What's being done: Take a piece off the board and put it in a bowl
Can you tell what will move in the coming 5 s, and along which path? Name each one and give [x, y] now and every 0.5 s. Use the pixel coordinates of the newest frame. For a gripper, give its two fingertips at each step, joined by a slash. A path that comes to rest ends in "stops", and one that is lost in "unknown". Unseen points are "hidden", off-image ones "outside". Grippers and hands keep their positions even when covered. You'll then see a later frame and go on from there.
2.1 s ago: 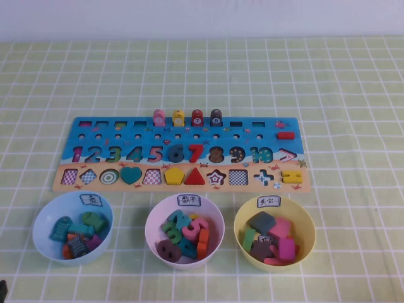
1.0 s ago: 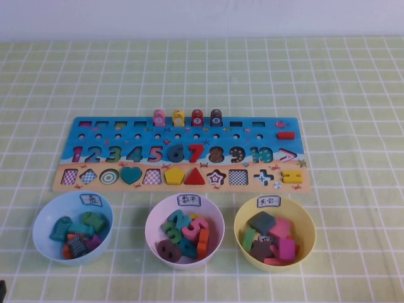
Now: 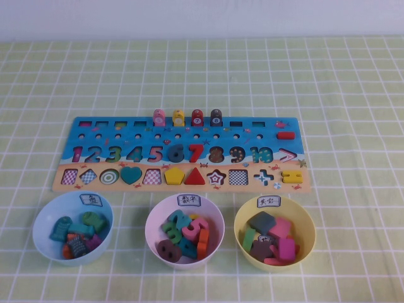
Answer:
robot's left gripper: outside outside outside outside [38, 162]/[38, 162] [87, 74]/[87, 74] [121, 98]/[124, 99] [137, 85]/[156, 89] [142, 100]/[160, 104] [145, 102]/[163, 106] [147, 114]/[164, 117]

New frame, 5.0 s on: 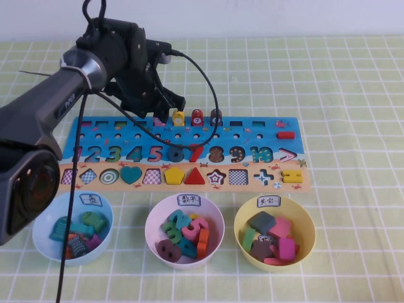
pink wooden fish piece: [159, 117] [159, 117] [159, 117] [158, 117] [155, 111] [149, 94] [119, 122] [87, 167] hidden hidden [82, 215]
robot's left gripper: [147, 114]/[164, 117] [148, 115]/[165, 118] [152, 116]/[162, 118] [152, 116]/[162, 118] [153, 105]/[163, 106] [143, 90]/[153, 93] [110, 108]/[122, 112] [63, 198]/[76, 203] [79, 212]/[92, 217] [69, 212]/[92, 219] [47, 158]/[54, 160]

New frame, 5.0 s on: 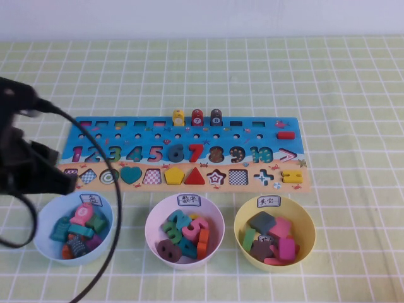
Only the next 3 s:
robot's left gripper: [47, 158]/[54, 160] outside outside [3, 253]/[3, 253] outside [1, 290]/[1, 290] [1, 290]/[1, 290]

